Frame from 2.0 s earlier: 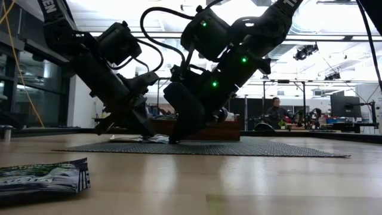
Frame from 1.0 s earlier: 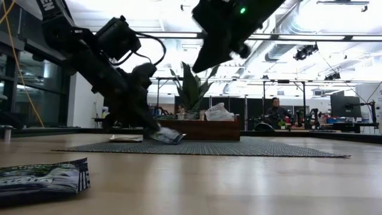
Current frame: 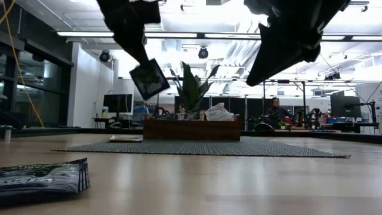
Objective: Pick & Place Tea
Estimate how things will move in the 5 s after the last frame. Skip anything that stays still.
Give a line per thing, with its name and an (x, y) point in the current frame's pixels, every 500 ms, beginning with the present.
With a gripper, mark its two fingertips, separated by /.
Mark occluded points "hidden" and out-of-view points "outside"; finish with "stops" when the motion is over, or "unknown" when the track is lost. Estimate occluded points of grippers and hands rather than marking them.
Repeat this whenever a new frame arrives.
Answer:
dark green tea packet: (149, 79) (152, 89) (156, 98) (161, 102) (161, 111) (163, 118) (162, 121) (162, 121) (162, 121) (162, 121) hidden
robot's left gripper: (148, 70)/(148, 70) (150, 75)/(150, 75) (157, 90)/(157, 90) (160, 95)/(160, 95) (162, 103)/(161, 103) (161, 104)/(159, 104) (151, 86)/(150, 84) (102, 95)/(99, 93) (53, 81)/(47, 78) (43, 96)/(36, 94) (45, 101)/(37, 98)
robot's right gripper: (248, 84)/(248, 84) (243, 99)/(243, 99) (239, 96)/(239, 96) (238, 95)/(238, 95) (237, 94)/(237, 94) (237, 94)/(237, 94) (232, 89)/(232, 89) (176, 57)/(176, 57) (63, 86)/(63, 86) (49, 132)/(49, 132) (55, 163)/(55, 163)

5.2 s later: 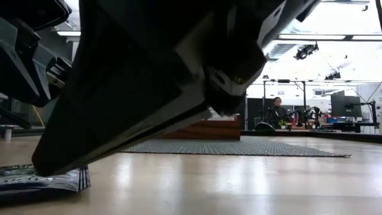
dark blue Ahmad tea packet: (41, 180) (39, 177) (37, 175) (36, 173) (36, 172) (36, 172) (36, 168) (39, 156) (46, 132) (62, 111) (110, 102)
robot's left gripper: (45, 98)/(37, 95) (50, 95)/(42, 92) (58, 142)/(53, 139) (8, 153)/outside (33, 151)/(25, 117) (6, 150)/outside outside outside outside (74, 89)/(74, 89) (144, 77)/(144, 77)
robot's right gripper: (57, 169)/(57, 169) (70, 199)/(70, 199) (83, 207)/(83, 207) (85, 208)/(85, 208) (85, 208)/(85, 208) (85, 208)/(85, 208) (85, 210)/(85, 210) (81, 208)/(81, 208) (115, 80)/(115, 80) (198, 93)/(198, 93) (191, 97)/(191, 97)

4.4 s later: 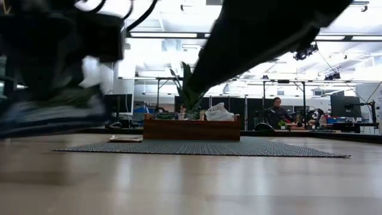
dark blue Ahmad tea packet: (53, 112) (100, 104) (148, 95) (157, 105) (161, 108) (162, 108) (160, 114) (158, 121) stops
robot's left gripper: (43, 96)/(43, 96) (140, 76)/(140, 76) (149, 86)/(149, 86) (150, 99)/(150, 99) (156, 101)/(156, 101) (156, 101)/(156, 101) (155, 109)/(155, 109) (155, 110)/(152, 111) (151, 89)/(147, 89) (134, 101)/(133, 97) (132, 119)/(132, 114)
robot's right gripper: (191, 87)/(191, 87) (192, 95)/(192, 95) (183, 105)/(183, 105) (181, 106)/(181, 106) (181, 105)/(181, 105) (180, 105)/(180, 105) (178, 106)/(178, 106) (176, 107)/(176, 107) (162, 97)/(162, 97) (134, 93)/(134, 93) (117, 106)/(117, 106)

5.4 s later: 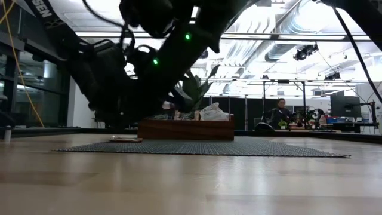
peach-coloured tea packet: (126, 139) (126, 139) (126, 139) (125, 139) (125, 139) (125, 138) (125, 139) (125, 138) (129, 133) (140, 122) (151, 105)
robot's left gripper: (124, 130)/(124, 127) (119, 136)/(119, 133) (119, 136)/(119, 132) (118, 138)/(119, 133) (114, 139)/(117, 132) (114, 138)/(117, 131) (116, 136)/(116, 136) (116, 136)/(116, 136) (120, 127)/(120, 127) (130, 115)/(130, 115) (142, 100)/(142, 100)
robot's right gripper: (122, 120)/(122, 120) (127, 132)/(127, 132) (128, 140)/(128, 140) (128, 142)/(128, 142) (128, 142)/(128, 142) (129, 142)/(129, 142) (128, 142)/(128, 142) (116, 99)/(116, 99) (112, 45)/(112, 45) (125, 29)/(125, 29) (140, 38)/(140, 38)

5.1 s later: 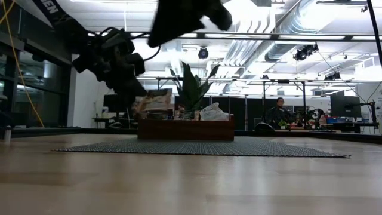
peach-coloured tea packet: (153, 101) (177, 73) (184, 92) (186, 105) (184, 113) (183, 115) (183, 116) (186, 121) stops
robot's left gripper: (145, 95)/(145, 95) (165, 71)/(165, 71) (170, 83)/(170, 83) (175, 101)/(175, 101) (174, 103)/(174, 103) (170, 106)/(170, 106) (168, 109)/(168, 109) (168, 110)/(168, 109) (171, 87)/(171, 86) (141, 72)/(139, 69) (111, 59)/(107, 55)
robot's right gripper: (147, 43)/(147, 43) (196, 53)/(196, 53) (218, 41)/(218, 41) (227, 39)/(227, 39) (226, 39)/(226, 39) (224, 38)/(224, 38) (220, 36)/(220, 36) (220, 36)/(220, 36) (229, 30)/(229, 30) (235, 31)/(235, 31) (223, 24)/(223, 24)

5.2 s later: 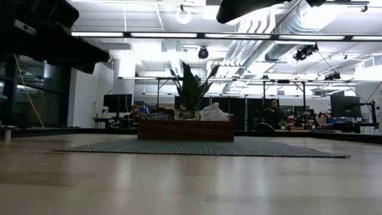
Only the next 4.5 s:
robot's left gripper: (108, 56)/(103, 53) (110, 48)/(105, 44) (102, 44)/(96, 40) (102, 47)/(97, 44) (102, 55)/(99, 52) (99, 51)/(95, 47) (98, 40)/(92, 36) (103, 57)/(100, 54) (104, 66)/(101, 64) (102, 71)/(99, 69)
robot's right gripper: (220, 19)/(220, 19) outside (285, 26)/(285, 26) (287, 14)/(287, 14) outside outside (311, 24)/(311, 24) (300, 53)/(300, 53) (298, 69)/(298, 69) (297, 66)/(297, 67)

